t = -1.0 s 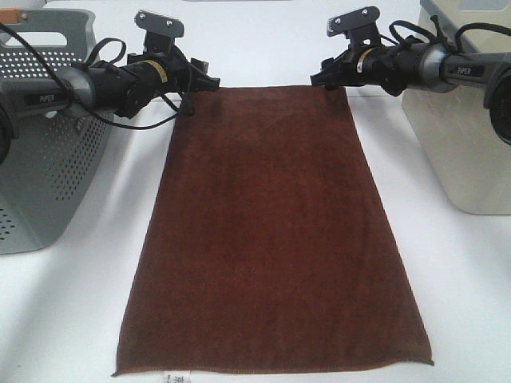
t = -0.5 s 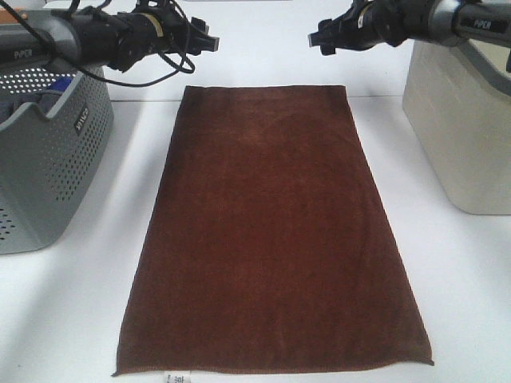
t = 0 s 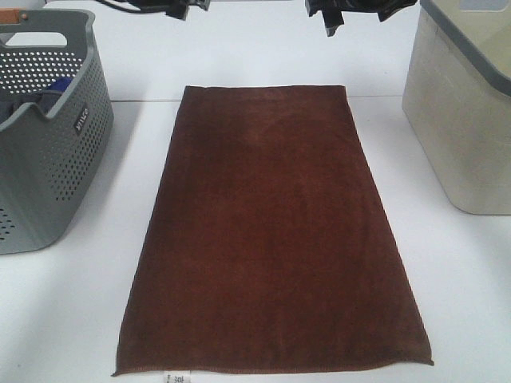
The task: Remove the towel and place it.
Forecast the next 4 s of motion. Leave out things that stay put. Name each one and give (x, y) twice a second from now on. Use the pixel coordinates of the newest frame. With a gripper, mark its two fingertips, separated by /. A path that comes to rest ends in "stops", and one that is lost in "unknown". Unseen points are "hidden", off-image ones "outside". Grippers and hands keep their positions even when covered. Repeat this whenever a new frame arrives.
right gripper: (310, 14)/(331, 34) (330, 1)/(350, 11) outside outside outside outside outside outside outside

